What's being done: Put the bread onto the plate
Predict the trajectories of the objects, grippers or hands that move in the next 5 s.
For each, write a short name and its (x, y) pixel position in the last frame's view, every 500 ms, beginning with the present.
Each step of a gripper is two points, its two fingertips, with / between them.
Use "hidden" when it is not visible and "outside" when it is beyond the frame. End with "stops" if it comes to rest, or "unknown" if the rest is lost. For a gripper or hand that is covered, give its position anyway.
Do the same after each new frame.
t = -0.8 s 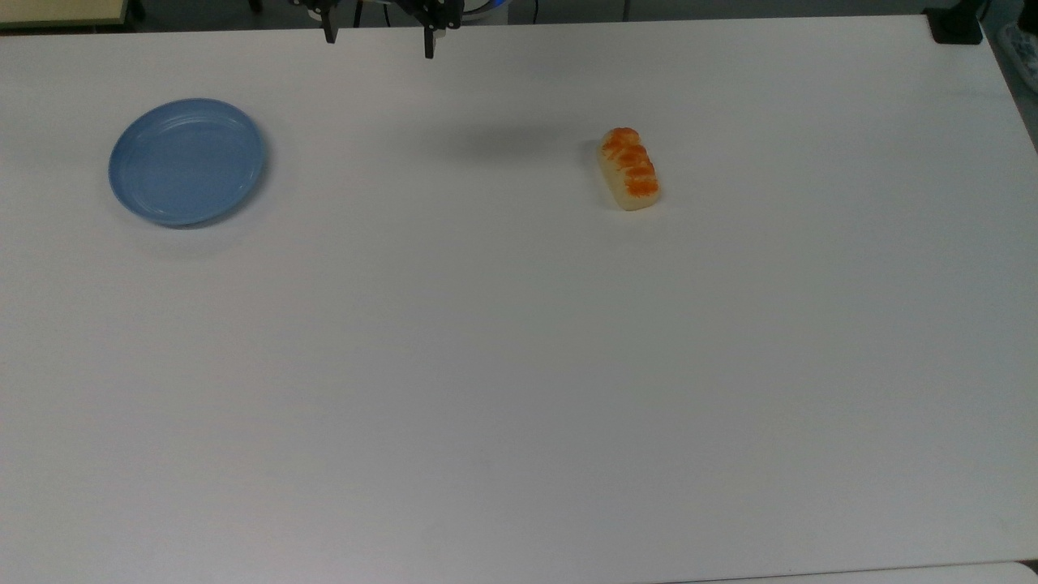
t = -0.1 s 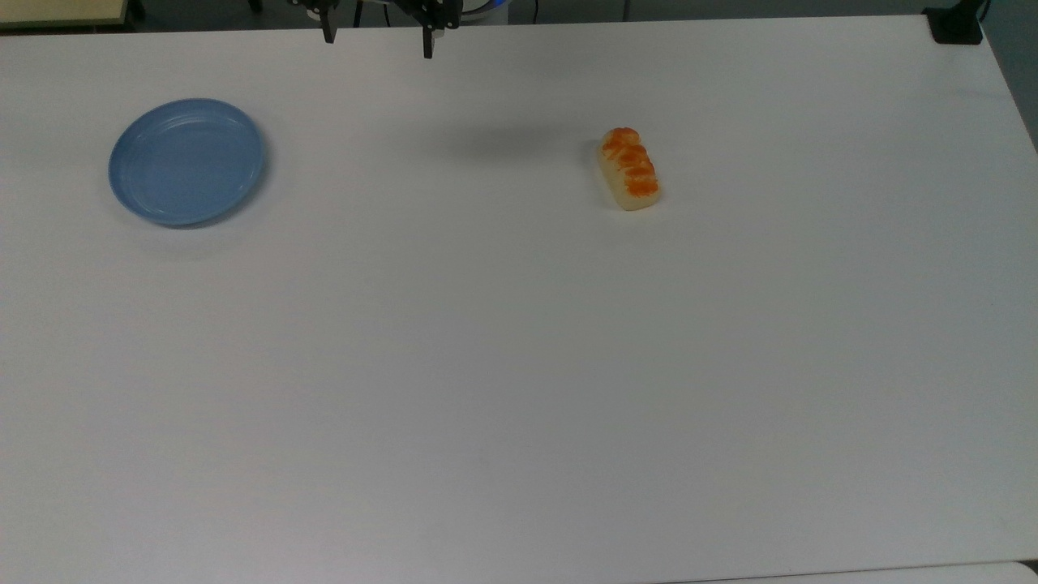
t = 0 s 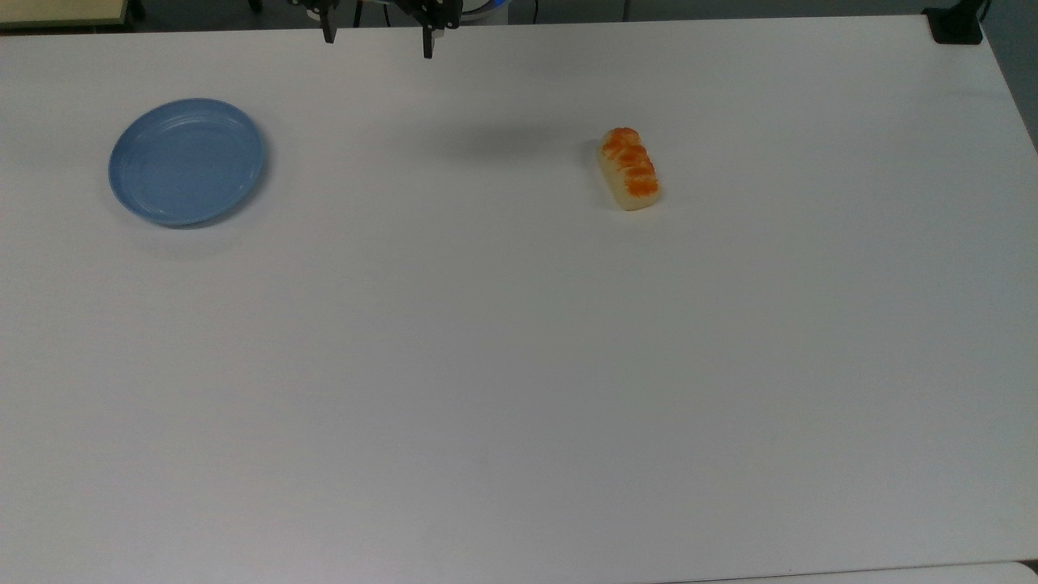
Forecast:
toasted bread roll: (629, 169) (629, 169) (629, 169) (629, 169) (629, 169) (629, 169) (634, 170) (563, 181) (449, 182) (245, 161) (189, 170)
gripper: (336, 36)/(425, 50) (337, 36)/(425, 50) (354, 49)/(441, 61) (461, 112)/(540, 113) (587, 136)/(652, 129) (612, 153)/(672, 148) (615, 184)/(656, 180) (587, 201)/(611, 200) (427, 192)/(454, 193) (229, 165)/(257, 167) (173, 180)/(206, 182)

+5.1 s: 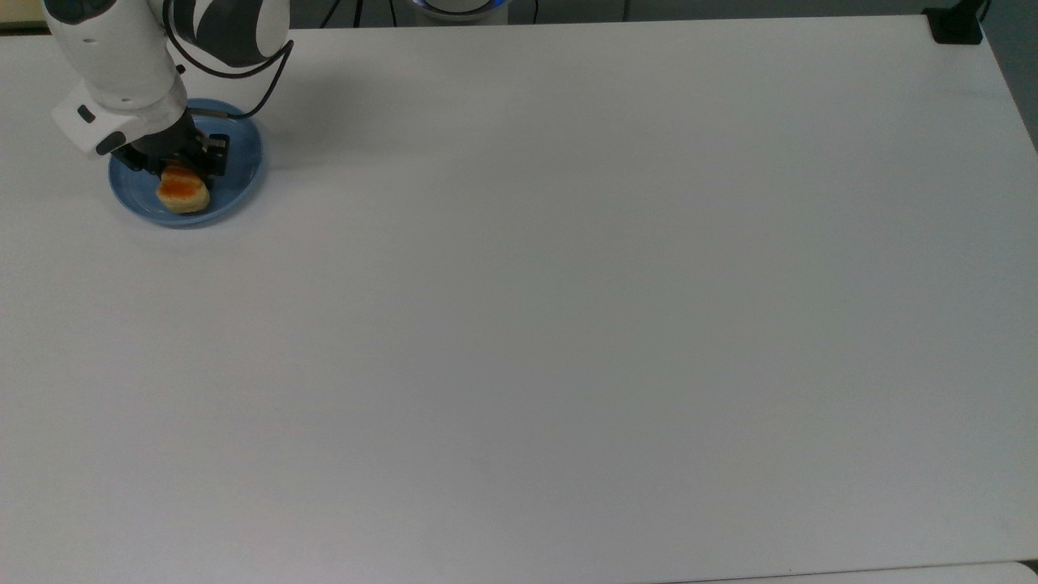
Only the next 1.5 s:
gripper: (173, 182)/(209, 184) (147, 171)/(219, 177) (242, 139)/(326, 149) (348, 63)/(438, 78)

